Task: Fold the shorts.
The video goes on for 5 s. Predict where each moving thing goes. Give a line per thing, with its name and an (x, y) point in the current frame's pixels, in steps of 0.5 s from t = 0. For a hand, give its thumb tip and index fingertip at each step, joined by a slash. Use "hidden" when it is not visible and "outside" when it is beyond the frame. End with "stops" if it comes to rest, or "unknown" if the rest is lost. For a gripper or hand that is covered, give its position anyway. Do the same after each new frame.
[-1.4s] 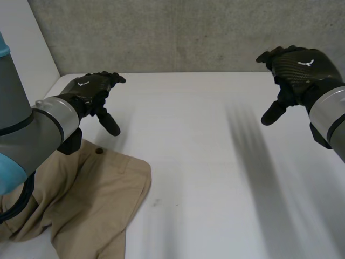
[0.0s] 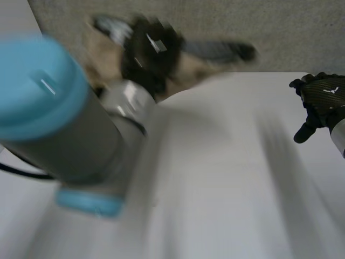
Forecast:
khaki shorts: (148, 62) (175, 107) (202, 152) (219, 155) (220, 137) (208, 147) (208, 161) (208, 162) (209, 155) (210, 154) (215, 160)
left robot hand: (164, 84)/(181, 46) (145, 114)/(157, 76) (126, 145)/(133, 105) (119, 162)/(126, 119) (135, 160)/(141, 120) (127, 177)/(133, 144) (127, 181)/(134, 145) (144, 147)/(147, 116) (127, 118)/(130, 103) (131, 125)/(135, 80) (166, 147)/(164, 110)
right robot hand: (297, 140)/(291, 86) (254, 151)/(247, 98) (211, 161)/(204, 111) (201, 126)/(192, 90) (220, 88)/(212, 66) (227, 105)/(222, 86) (218, 119)/(209, 99) (220, 135)/(209, 112) (236, 120)/(228, 101) (241, 114)/(236, 97) (222, 121)/(215, 102)

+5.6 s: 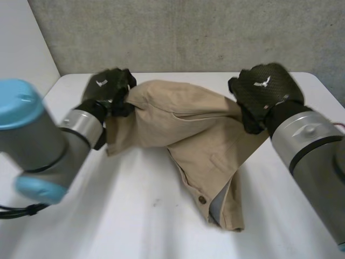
khaki shorts: (191, 138) (146, 116) (164, 145) (166, 146) (165, 140) (164, 135) (164, 133) (169, 135) (181, 141) (181, 144) (181, 144)
left robot hand: (131, 109)/(134, 89) (103, 73)/(107, 40) (130, 97)/(133, 79) (123, 127)/(128, 104) (109, 159)/(114, 125) (98, 186)/(106, 144) (105, 196)/(114, 153) (114, 193)/(122, 157) (125, 169)/(128, 154) (124, 182)/(131, 156) (121, 193)/(131, 161)
right robot hand: (247, 120)/(238, 103) (312, 35)/(307, 11) (242, 83)/(236, 62) (225, 123)/(217, 99) (223, 162)/(211, 132) (221, 188)/(207, 156) (223, 167)/(213, 148) (232, 163)/(225, 151) (254, 182)/(245, 171) (254, 185)/(244, 172) (253, 190)/(243, 177)

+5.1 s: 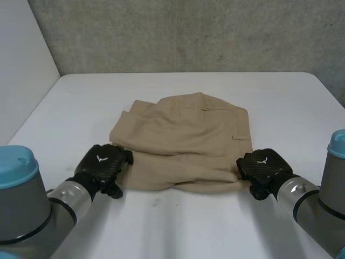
khaki shorts: (182, 145) (182, 145) (183, 145) (180, 144) (171, 133) (162, 122) (158, 118) (158, 118) (158, 118) (158, 118) (161, 122)
left robot hand: (120, 195)/(131, 162) (112, 178)/(118, 156) (102, 165)/(103, 146) (96, 161)/(94, 141) (102, 164)/(102, 144) (109, 167)/(110, 148) (108, 153)/(109, 146) (114, 166)/(116, 155) (115, 167)/(116, 156) (115, 169)/(116, 158) (115, 170)/(117, 156)
right robot hand: (253, 191)/(243, 178) (252, 192)/(242, 179) (269, 158)/(260, 146) (286, 124)/(277, 113) (270, 144)/(262, 132) (254, 164)/(247, 151) (244, 168)/(235, 131) (231, 137)/(220, 111) (218, 137)/(210, 119) (217, 138)/(211, 121) (223, 141)/(218, 128)

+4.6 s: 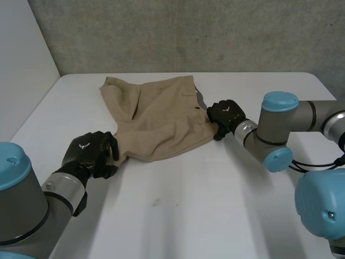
khaki shorts: (158, 118) (162, 123) (165, 127) (168, 132) (168, 132) (170, 133) (173, 138) (176, 142) (178, 143) (179, 144) (175, 133)
left robot hand: (115, 169)/(116, 159) (115, 170)/(117, 156) (115, 171)/(117, 153) (118, 186)/(124, 158) (117, 190)/(124, 162) (116, 190)/(122, 162) (115, 191)/(121, 164) (113, 192)/(119, 165) (110, 185)/(114, 163) (106, 175)/(109, 160) (103, 151)/(104, 139)
right robot hand: (217, 138)/(211, 121) (225, 142)/(219, 129) (232, 145)/(227, 138) (248, 171)/(240, 157) (238, 167)/(228, 148) (235, 170)/(226, 154) (242, 174)/(235, 161) (249, 177)/(244, 168) (253, 177)/(248, 168) (257, 176)/(252, 167) (263, 153)/(258, 144)

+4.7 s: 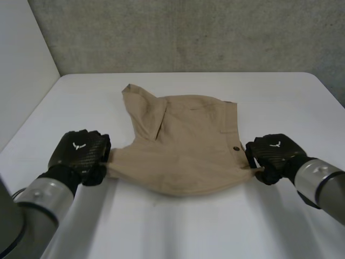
khaki shorts: (180, 144) (172, 126) (165, 107) (160, 108) (164, 126) (164, 138) (162, 132) (162, 138) (180, 171) (184, 190) (181, 192)
left robot hand: (104, 170)/(106, 159) (102, 138)/(102, 125) (100, 106)/(99, 92) (108, 112)/(106, 99) (130, 93)/(129, 83) (134, 82)/(133, 73) (132, 66)/(130, 58) (123, 86)/(122, 77) (116, 190)/(118, 180) (117, 206)/(129, 173) (142, 166)/(155, 135)
right robot hand: (258, 175)/(253, 167) (266, 137)/(260, 129) (273, 99)/(268, 91) (270, 102)/(264, 92) (233, 162)/(226, 124) (223, 166)/(216, 123) (216, 209)/(207, 163) (234, 158)/(230, 141) (266, 204)/(252, 185) (273, 222)/(253, 201) (268, 224)/(249, 202)

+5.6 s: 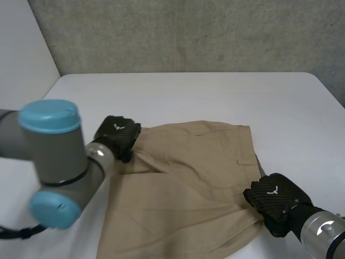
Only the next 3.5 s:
khaki shorts: (180, 193) (178, 194) (175, 193) (175, 187) (176, 185) (184, 193) (195, 196) (194, 178)
left robot hand: (128, 160)/(136, 138) (109, 187)/(122, 157) (107, 220)/(123, 178) (114, 249)/(132, 210) (114, 253)/(127, 227) (111, 249)/(120, 230) (106, 231)/(114, 213) (119, 169)/(122, 153)
right robot hand: (268, 224)/(250, 202) (264, 230)/(246, 210) (254, 214)/(241, 196) (247, 194)/(241, 180) (247, 189)/(243, 176) (274, 207)/(263, 191) (300, 215)/(280, 196) (265, 164)/(251, 149)

